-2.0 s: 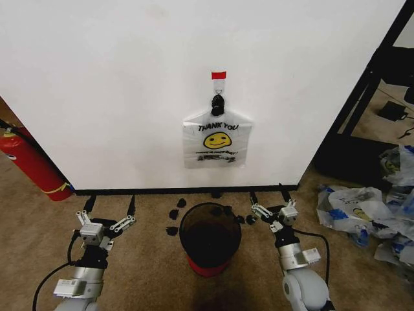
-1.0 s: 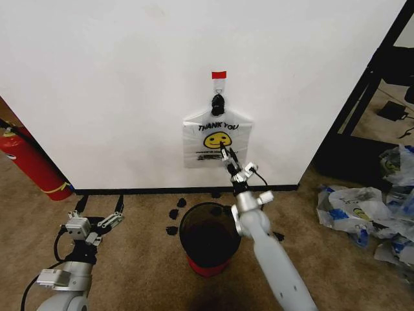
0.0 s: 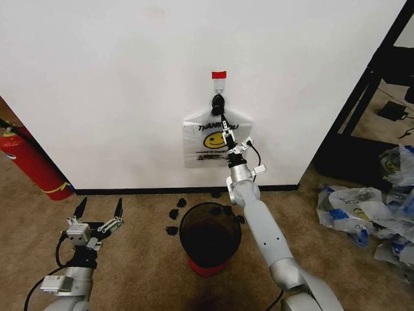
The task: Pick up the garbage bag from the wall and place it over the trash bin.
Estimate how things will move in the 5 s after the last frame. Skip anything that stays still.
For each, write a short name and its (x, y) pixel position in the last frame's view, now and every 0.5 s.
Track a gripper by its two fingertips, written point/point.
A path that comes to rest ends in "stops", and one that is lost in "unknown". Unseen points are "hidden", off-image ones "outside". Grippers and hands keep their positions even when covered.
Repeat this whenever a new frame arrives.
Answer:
robot's right gripper: (225, 119)/(223, 115) (222, 119)/(218, 114) (218, 116)/(214, 112) (216, 116)/(212, 113) (217, 117)/(212, 114) (217, 118)/(212, 114) (215, 112)/(213, 111) (219, 112)/(217, 110) (220, 111)/(218, 110) (219, 110)/(219, 110) (222, 134)/(222, 134)

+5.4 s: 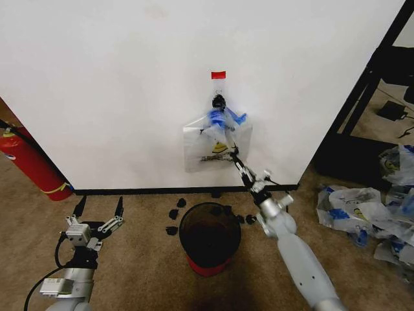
translucent smiley bag with blue handles: (221, 136) (222, 141) (224, 146) stops
robot's right gripper: (236, 158)/(236, 158) (244, 185)/(244, 185) (246, 195)/(246, 195) (247, 184)/(247, 184) (257, 191)/(256, 198) (259, 143)/(249, 162) (262, 132)/(252, 154) (256, 143)/(251, 153) (257, 143)/(257, 143) (259, 144)/(258, 144) (250, 141)/(246, 150)

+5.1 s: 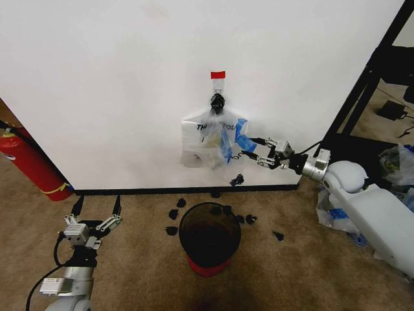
translucent smiley bag with blue handles: (221, 144) (221, 144) (221, 144) (222, 143) (224, 143) (225, 142) (225, 141) (226, 140) (228, 140) (229, 140) (232, 141)
robot's left gripper: (84, 195)/(116, 196) (85, 195)/(116, 195) (85, 194)/(117, 194) (85, 192)/(117, 193) (166, 157)/(192, 176) (198, 143)/(220, 159) (220, 130)/(236, 151) (226, 143)/(239, 165) (229, 141)/(239, 158) (223, 148)/(225, 153) (228, 145)/(228, 145)
robot's right gripper: (250, 140)/(245, 151) (253, 140)/(244, 158) (251, 145)/(249, 150) (253, 145)/(253, 145) (255, 140)/(255, 140) (255, 137)/(255, 137) (250, 137)/(250, 138) (253, 136)/(253, 136) (256, 137)/(256, 137) (258, 135)/(258, 135) (259, 137)/(259, 137)

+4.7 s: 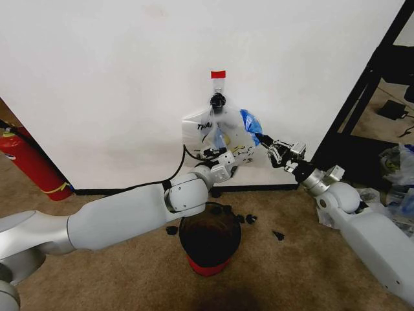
translucent smiley bag with blue handles: (229, 140) (234, 143) (226, 152) (214, 161) (214, 181) (214, 190) (213, 194) (213, 213) (212, 222) (213, 222) (213, 231)
robot's left gripper: (222, 149)/(222, 150) (229, 141)/(229, 141) (197, 147)/(197, 147) (172, 164)/(172, 164) (169, 173)/(169, 173) (167, 166)/(167, 166) (175, 177)/(175, 177) (177, 198)/(178, 198) (178, 206)/(178, 206) (182, 206)/(182, 206) (188, 214)/(188, 214)
robot's right gripper: (258, 134)/(258, 134) (263, 142)/(263, 142) (258, 162)/(258, 162) (245, 196)/(245, 196) (250, 200)/(250, 200) (256, 184)/(256, 184) (251, 184)/(251, 185) (243, 204)/(243, 205) (233, 221)/(233, 221) (236, 211)/(236, 212) (238, 243)/(238, 243)

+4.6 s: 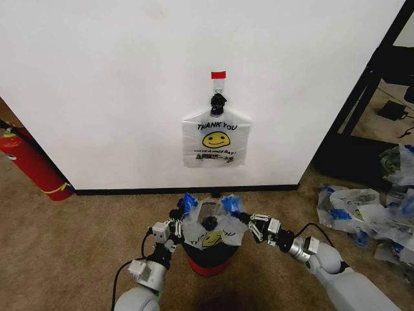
translucent smiley bag with blue handles: (213, 222) (213, 234) (214, 240) (213, 240) (212, 240) (212, 240) (212, 239) (212, 238) (212, 241) (212, 244) (212, 246)
robot's left gripper: (184, 208)/(184, 208) (186, 222)/(186, 222) (184, 240)/(184, 240) (177, 243)/(177, 243) (174, 243)/(174, 243) (175, 241)/(175, 241) (173, 243)/(173, 243) (174, 242)/(174, 242) (163, 239)/(177, 249) (160, 237)/(181, 257) (149, 235)/(170, 247)
robot's right gripper: (234, 214)/(234, 215) (245, 256)/(245, 256) (249, 265)/(249, 265) (251, 271)/(251, 271) (254, 270)/(254, 270) (256, 255)/(256, 255) (259, 242)/(259, 242) (253, 245)/(253, 245) (270, 247)/(269, 258) (277, 232)/(280, 261) (268, 239)/(271, 269)

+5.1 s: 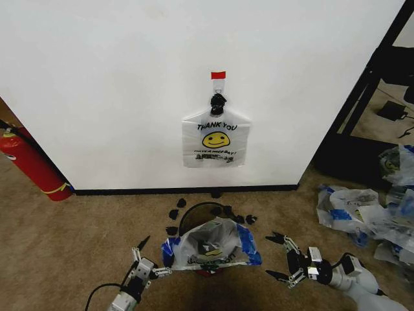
translucent smiley bag with blue handles: (212, 246) (212, 246) (211, 246) (211, 246) (211, 246) (211, 246) (211, 246) (209, 244) (208, 241) (209, 235) (203, 229)
black mesh trash bin with red base: (209, 238) (209, 238) (209, 238) (209, 238) (209, 238) (209, 238) (209, 238) (208, 238) (204, 235) (196, 230) (186, 228)
robot's left gripper: (154, 239)/(175, 252) (159, 239)/(180, 257) (145, 239)/(165, 258) (135, 195)/(154, 218) (179, 183)/(198, 192) (180, 195)/(198, 205) (189, 202)/(205, 214) (192, 207)/(201, 213) (192, 207)/(193, 208) (171, 219)/(171, 219) (160, 226)/(160, 226)
robot's right gripper: (267, 239)/(270, 270) (267, 242)/(270, 273) (268, 240)/(270, 271) (269, 208)/(263, 235) (285, 168)/(269, 185) (310, 154)/(283, 159) (308, 162)/(282, 167) (312, 165)/(285, 169) (311, 165)/(284, 169) (302, 168)/(277, 172) (294, 170)/(270, 175)

